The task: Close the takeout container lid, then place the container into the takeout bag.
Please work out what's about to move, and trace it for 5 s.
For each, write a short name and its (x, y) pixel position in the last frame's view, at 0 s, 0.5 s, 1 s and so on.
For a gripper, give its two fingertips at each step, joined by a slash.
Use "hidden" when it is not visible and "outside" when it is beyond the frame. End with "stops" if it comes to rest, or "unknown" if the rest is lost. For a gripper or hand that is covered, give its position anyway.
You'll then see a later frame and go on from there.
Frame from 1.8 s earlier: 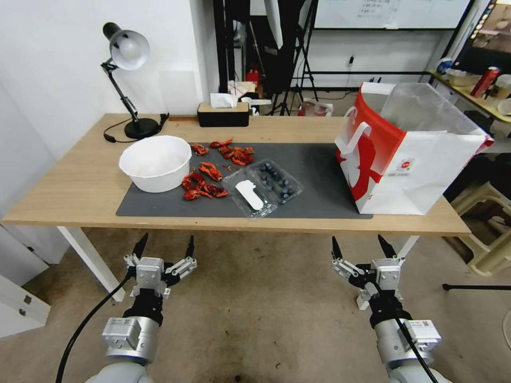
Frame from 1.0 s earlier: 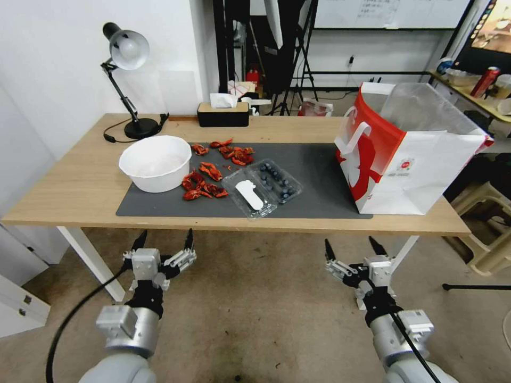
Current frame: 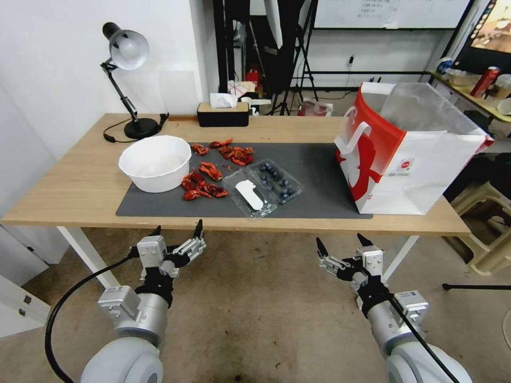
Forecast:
clear plastic blueberry container: (262, 188) (262, 188) (262, 188) (262, 188) (262, 188) (262, 188) (262, 188) (262, 188) (263, 188) (267, 188) (276, 186)
robot's right gripper: (357, 235)/(318, 239) (344, 204)/(309, 212) (324, 173)/(293, 179) (319, 168)/(288, 173) (319, 171)/(289, 178) (315, 172)/(286, 181) (318, 173)/(289, 182) (321, 174)/(291, 183) (324, 176)/(295, 184) (330, 179)/(299, 186) (336, 184)/(305, 191)

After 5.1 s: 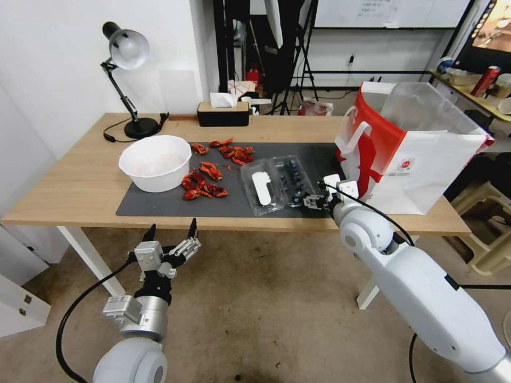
robot's left gripper: (157, 225)/(195, 220) (158, 226)/(196, 220) (158, 226)/(196, 221) (158, 226)/(196, 220) (162, 227)/(200, 222) (165, 230)/(203, 225) (169, 236)/(206, 232) (210, 226)/(238, 221) (260, 215)/(279, 205) (289, 214)/(309, 202) (291, 217)/(313, 202)
robot's right gripper: (337, 186)/(306, 193) (341, 190)/(310, 196) (343, 177)/(310, 181) (344, 163)/(311, 168) (371, 187)/(336, 194) (376, 234)/(340, 239) (373, 243)/(337, 248) (371, 241)/(335, 247) (371, 245)/(335, 251) (374, 252)/(337, 258) (374, 254)/(337, 260)

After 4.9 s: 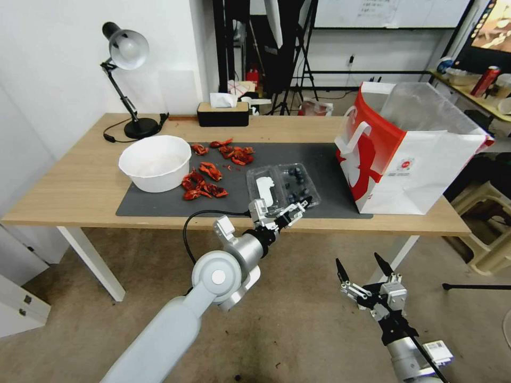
clear plastic blueberry container: (283, 189) (283, 189) (283, 189) (283, 189) (283, 189) (284, 187) (289, 182) (294, 179) (297, 179) stops
robot's left gripper: (291, 216)/(313, 200) (287, 216)/(308, 198) (285, 216)/(305, 198) (282, 216)/(302, 197) (281, 215)/(299, 195) (280, 208)/(296, 187) (278, 194)/(291, 172) (287, 183)/(300, 160) (298, 180)/(313, 158) (309, 177)/(326, 156) (314, 176)/(326, 163)

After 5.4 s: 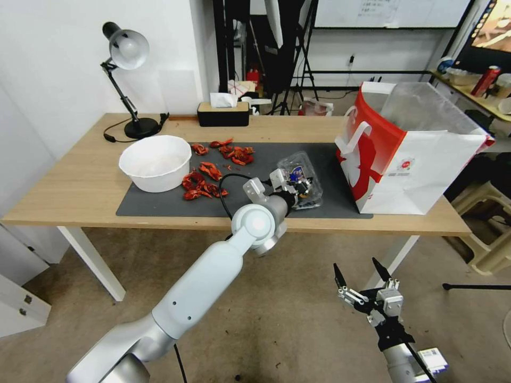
robot's left gripper: (310, 182)/(314, 179) (307, 188)/(307, 187) (304, 189)/(304, 189) (300, 189)/(300, 189) stops
robot's right gripper: (372, 259)/(335, 265) (372, 254)/(335, 261) (366, 231)/(336, 234) (352, 200)/(342, 185) (338, 195)/(329, 173) (338, 186)/(325, 164) (333, 186)/(316, 166) (329, 190)/(308, 174) (324, 191)/(303, 175) (319, 192)/(298, 177) (315, 190)/(294, 174)

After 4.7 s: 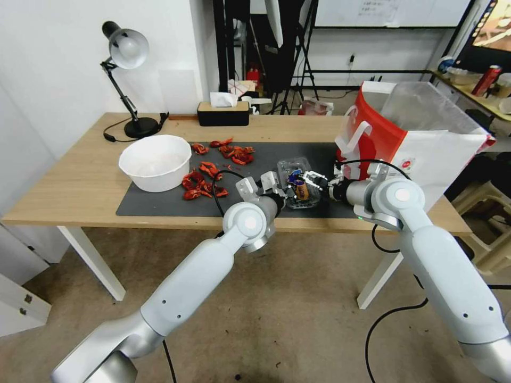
clear plastic blueberry container: (299, 184) (298, 182) (297, 182) (295, 183) (297, 182) (296, 166) (318, 125) (389, 57) (440, 52) (435, 85) hidden
robot's left gripper: (297, 187)/(297, 187) (298, 187)/(298, 187) (298, 187)/(299, 187) (294, 186)/(295, 186) (278, 181)/(278, 181) (247, 192)/(253, 189) (214, 205)/(236, 199) (172, 206)/(207, 204) (173, 221)/(208, 218) (176, 229)/(211, 226) (178, 229)/(213, 227)
robot's right gripper: (317, 191)/(296, 176) (313, 191)/(293, 176) (307, 189)/(299, 183) (305, 185)/(305, 185) (307, 184)/(307, 184) (305, 172)/(305, 172) (330, 131)/(330, 131) (382, 68)/(382, 68) (461, 59)/(461, 59) (456, 85)/(453, 85) (466, 90)/(434, 88)

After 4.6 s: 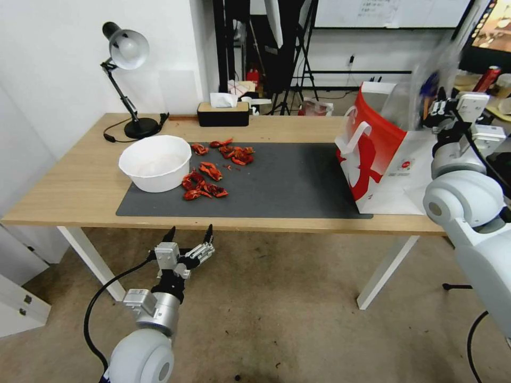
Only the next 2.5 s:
robot's right gripper: (456, 87)/(449, 86) (466, 87)/(428, 85) (397, 110)/(357, 115) (397, 195)/(359, 199) (391, 227)/(354, 229) (387, 235)/(350, 235)

